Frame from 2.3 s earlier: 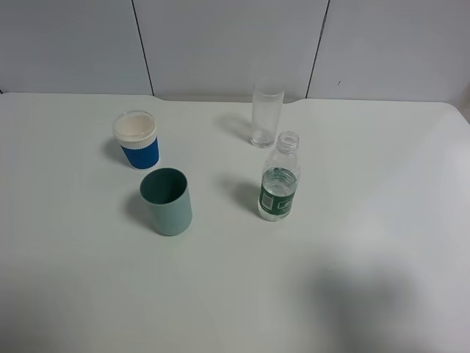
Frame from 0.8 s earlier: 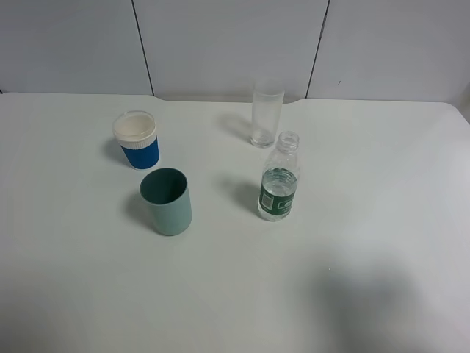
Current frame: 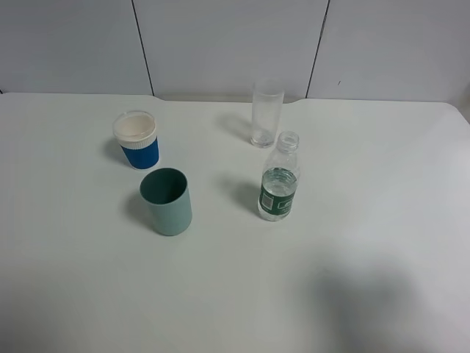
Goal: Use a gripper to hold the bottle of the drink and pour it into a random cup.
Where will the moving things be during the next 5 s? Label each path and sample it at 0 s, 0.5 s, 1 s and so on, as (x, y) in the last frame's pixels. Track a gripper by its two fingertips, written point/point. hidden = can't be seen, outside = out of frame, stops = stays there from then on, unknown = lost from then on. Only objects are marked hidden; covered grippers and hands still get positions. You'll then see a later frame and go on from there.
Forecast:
black robot gripper: outside outside outside outside outside (418, 156)/(420, 153) (379, 185)/(382, 182) (340, 215)/(343, 211) (318, 214)/(321, 211) (301, 190)/(304, 187) (291, 188)/(307, 171)

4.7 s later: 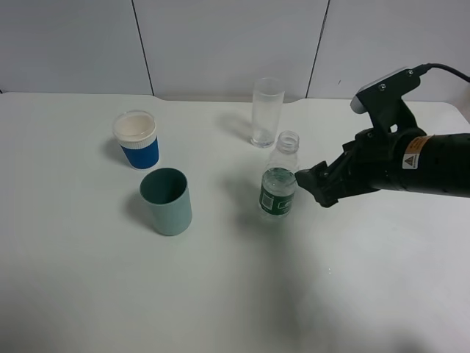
clear plastic bottle with green label: (279, 179) (279, 179) (279, 179) (279, 179) (279, 179) (279, 179) (279, 179) (279, 179) (279, 178) (281, 173) (284, 167)
black robot gripper: (295, 175)/(298, 171) (288, 198)/(313, 170) (283, 217)/(322, 174) (281, 229)/(315, 187) (280, 231)/(310, 189) (273, 224)/(303, 182) (264, 215)/(293, 173) (255, 205)/(283, 164) (252, 193)/(277, 156) (257, 186)/(275, 161) (260, 180)/(279, 156)

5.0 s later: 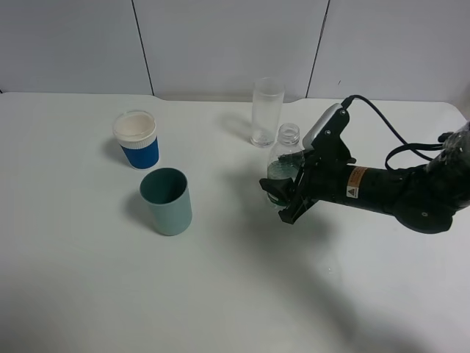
clear plastic bottle with green label: (283, 168) (291, 147) (268, 141) (243, 109) (232, 111) (221, 114) (206, 119) (204, 117) stops
black robot gripper: (260, 182)/(278, 157) (265, 162)/(287, 140) (245, 155)/(265, 131) (218, 124)/(238, 103) (209, 127)/(229, 102) (202, 133)/(218, 104) (197, 139)/(206, 105) (202, 140)/(202, 103) (207, 139)/(199, 101) (210, 137)/(196, 101) (212, 135)/(195, 101)

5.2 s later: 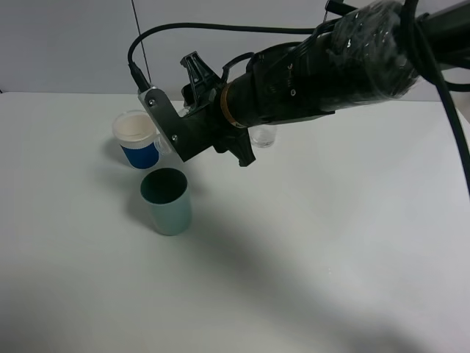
black robot gripper: (214, 135)/(194, 101) (216, 136)/(193, 103) (217, 138)/(194, 105) (219, 136)/(195, 104) (212, 132)/(188, 100) stops

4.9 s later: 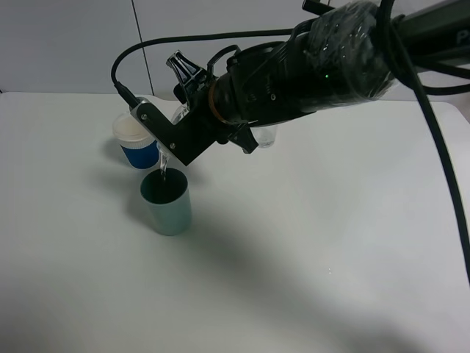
clear plastic bottle with green label: (198, 111) (198, 111) (198, 111) (199, 112) (199, 112) (196, 106) (191, 100) stops
black robot gripper: (212, 128)/(184, 99) (212, 128)/(184, 99) (213, 128)/(185, 99) (214, 129)/(186, 100) (214, 129)/(185, 100) (211, 122)/(182, 94) (208, 114)/(177, 87) (207, 113)/(176, 88) (208, 111)/(176, 87) (209, 109)/(175, 87) (209, 107)/(175, 86)

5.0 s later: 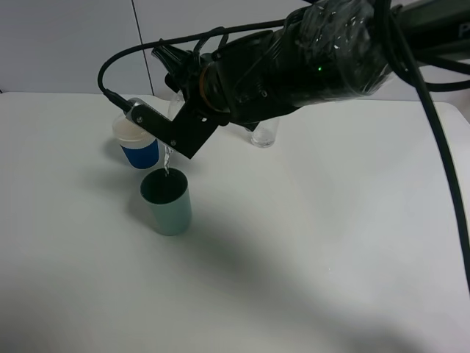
clear plastic bottle with green label: (189, 97) (182, 98) (179, 94) (175, 90) (152, 71) (152, 70) (170, 84) (182, 71) (203, 73) (243, 94) (255, 119)
black robot gripper: (209, 107)/(175, 86) (203, 105)/(167, 87) (200, 99)/(163, 84) (197, 92)/(158, 80) (174, 70)/(133, 63) (174, 71)/(133, 62) (181, 107)/(158, 69) (172, 98)/(185, 62) (184, 98)/(207, 69) (214, 112)/(243, 87) (226, 132)/(255, 112)

